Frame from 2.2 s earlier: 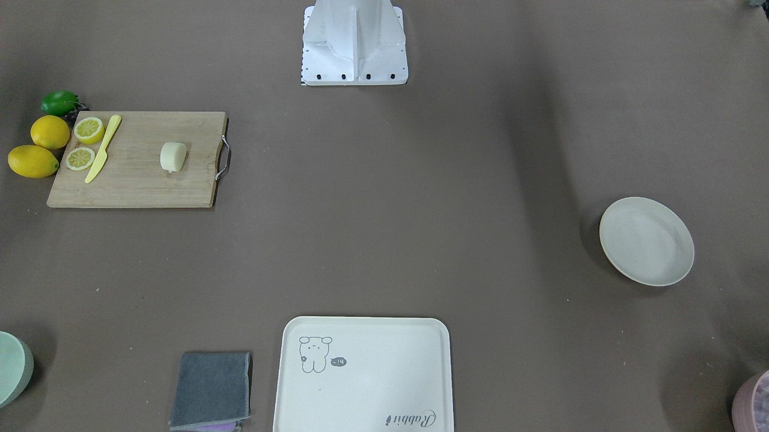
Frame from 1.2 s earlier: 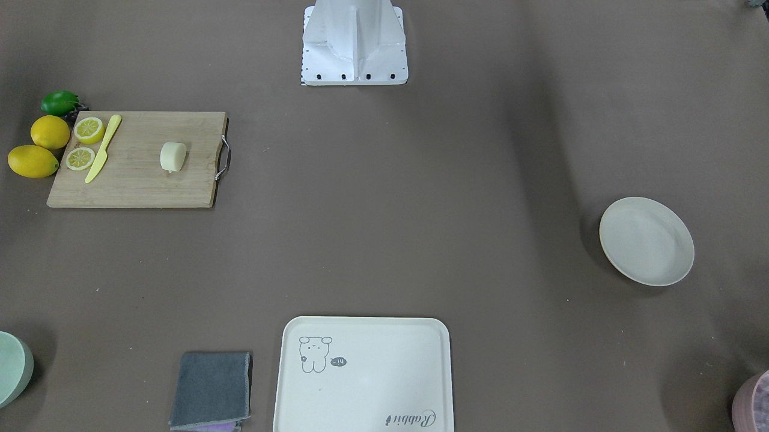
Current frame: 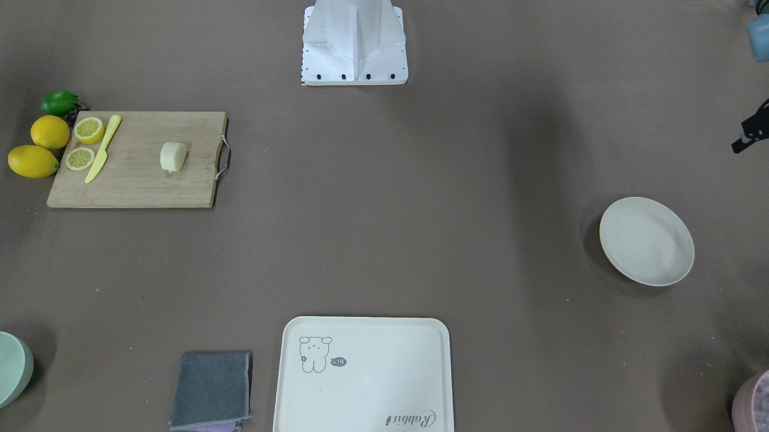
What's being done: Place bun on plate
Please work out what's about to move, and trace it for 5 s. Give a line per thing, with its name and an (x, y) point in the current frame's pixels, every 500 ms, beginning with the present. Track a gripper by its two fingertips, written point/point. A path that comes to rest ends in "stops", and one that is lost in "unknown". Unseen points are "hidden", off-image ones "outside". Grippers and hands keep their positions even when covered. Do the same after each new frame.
round white plate: (646, 241) (646, 241) (646, 241) (645, 240) (636, 235) (626, 230) (529, 221) (435, 211) (361, 192) (356, 192) (352, 192)
robot's left gripper: outside/(736, 150) (760, 194)/(719, 186) (720, 219)/(682, 214) (700, 223)/(662, 218) (692, 226)/(660, 222) (671, 230)/(668, 230) (620, 222)/(618, 222) (478, 197)/(476, 198) (406, 179)/(404, 179) (396, 175)/(394, 175) (400, 176)/(394, 177)
robot's right gripper: outside outside outside outside outside outside (15, 157)/outside (127, 145)/(88, 160) (177, 148)/(141, 158) (187, 150)/(152, 157) (183, 153)/(162, 157)

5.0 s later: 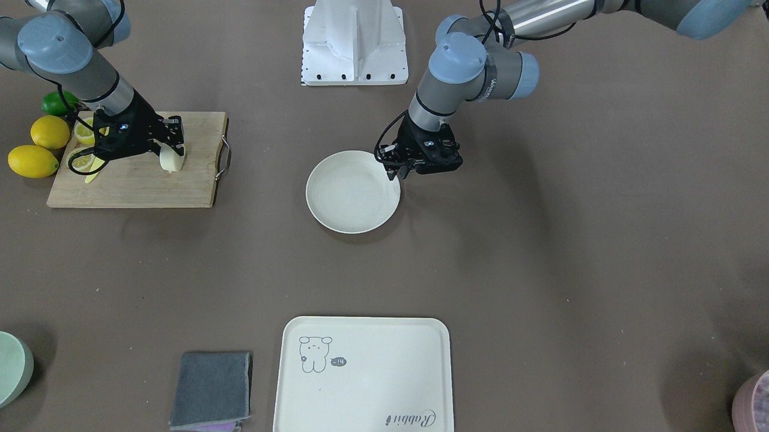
pale steamed bun: (172, 156) (198, 160) (271, 170) (350, 180) stops
robot's left gripper: (399, 176)/(394, 177) (425, 174)/(392, 178) (514, 174)/(478, 175) (576, 174)/(538, 173) (580, 174)/(542, 173) (580, 174)/(542, 173) (581, 176)/(543, 175) (662, 185)/(621, 180) outside/(744, 159) outside outside
robot's right gripper: (184, 153)/(162, 157) (203, 157)/(189, 160) (291, 169)/(276, 173) (361, 178)/(345, 182) (362, 178)/(346, 182) (357, 181)/(338, 185) (360, 179)/(319, 188) (224, 193)/(176, 205) outside outside outside

